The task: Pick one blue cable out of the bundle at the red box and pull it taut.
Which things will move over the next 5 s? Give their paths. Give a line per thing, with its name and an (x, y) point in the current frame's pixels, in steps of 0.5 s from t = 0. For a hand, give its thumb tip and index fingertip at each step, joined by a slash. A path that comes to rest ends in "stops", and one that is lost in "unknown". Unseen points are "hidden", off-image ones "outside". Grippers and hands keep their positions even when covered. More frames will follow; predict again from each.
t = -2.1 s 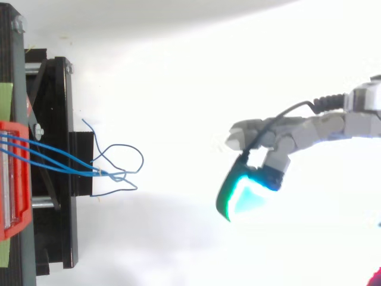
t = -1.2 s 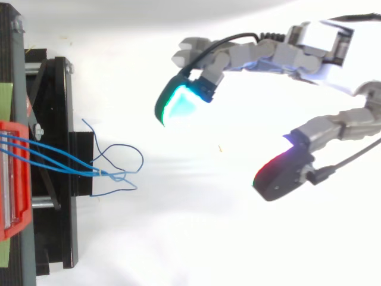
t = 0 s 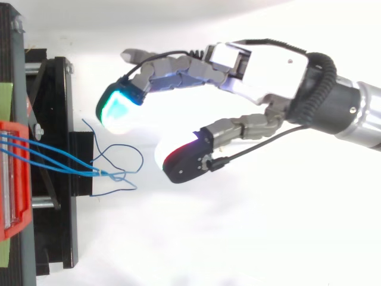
robot hand: (161, 163)/(112, 128) (121, 183)/(88, 160) (105, 198)/(82, 181) (95, 199)/(77, 190) (92, 201)/(74, 193) (93, 199)/(76, 197) (93, 192)/(79, 195) (96, 193)/(83, 196) (102, 197)/(87, 195) (99, 187)/(87, 191) (99, 182)/(89, 188)

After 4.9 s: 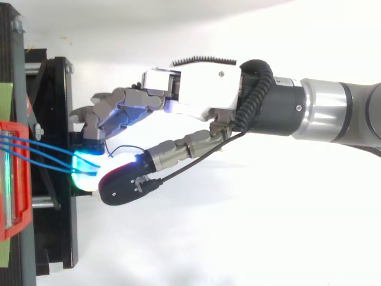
blue cable: (89, 173) (91, 175) (94, 175) (106, 173) (117, 170) (125, 171) (131, 175) (131, 184) (130, 189) (126, 206) (126, 207)
blue cable: (89, 163) (91, 163) (95, 163) (106, 161) (116, 159) (125, 160) (131, 165) (131, 176) (129, 186) (124, 205) (122, 205)
blue cable: (83, 173) (85, 174) (89, 175) (101, 173) (113, 170) (121, 173) (127, 178) (127, 192) (125, 201) (119, 221) (117, 225)
robot hand: (98, 181)/(88, 188) (104, 183)/(93, 187) (109, 184)/(99, 186) (112, 180)/(104, 185) (116, 177)/(110, 184) (129, 178)/(123, 184) (133, 182)/(126, 185) (139, 195)/(128, 189) (135, 207)/(128, 202) (128, 232)/(131, 234) (126, 240)/(129, 238)

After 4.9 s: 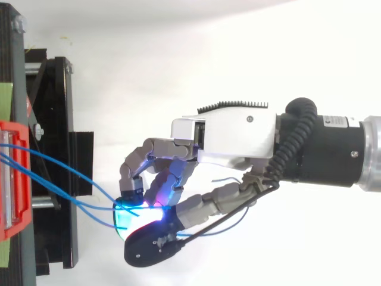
blue cable: (127, 208) (121, 203) (116, 199) (113, 183) (106, 160) (103, 154) (103, 156) (104, 158) (104, 156) (107, 154) (120, 151)
blue cable: (123, 208) (118, 194) (112, 184) (105, 163) (97, 162) (92, 168) (90, 169) (88, 169) (87, 165) (86, 163) (84, 166)
blue cable: (118, 227) (112, 216) (107, 207) (100, 198) (93, 179) (89, 171) (87, 172) (85, 172) (84, 169) (83, 166) (80, 173)
robot hand: (126, 240)/(129, 239) (127, 239)/(129, 234) (120, 222)/(129, 229) (117, 197)/(128, 211) (112, 160)/(125, 176) (108, 141)/(122, 160) (108, 143)/(122, 162) (111, 161)/(124, 166) (112, 162)/(125, 168) (118, 161)/(132, 167) (149, 158)/(163, 164)

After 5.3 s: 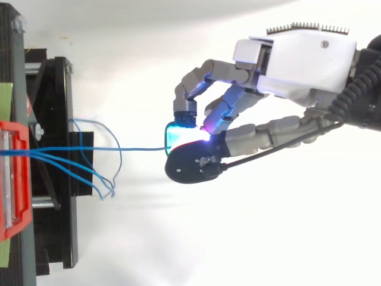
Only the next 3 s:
blue cable: (128, 149) (128, 151) (120, 159) (109, 161) stops
blue cable: (83, 167) (80, 173) (74, 181) (73, 175) stops
blue cable: (77, 178) (75, 180) (69, 188) (67, 186) stops
robot hand: (167, 156)/(182, 162) (169, 157)/(182, 164) (167, 163)/(171, 170) (153, 172)/(149, 178) stops

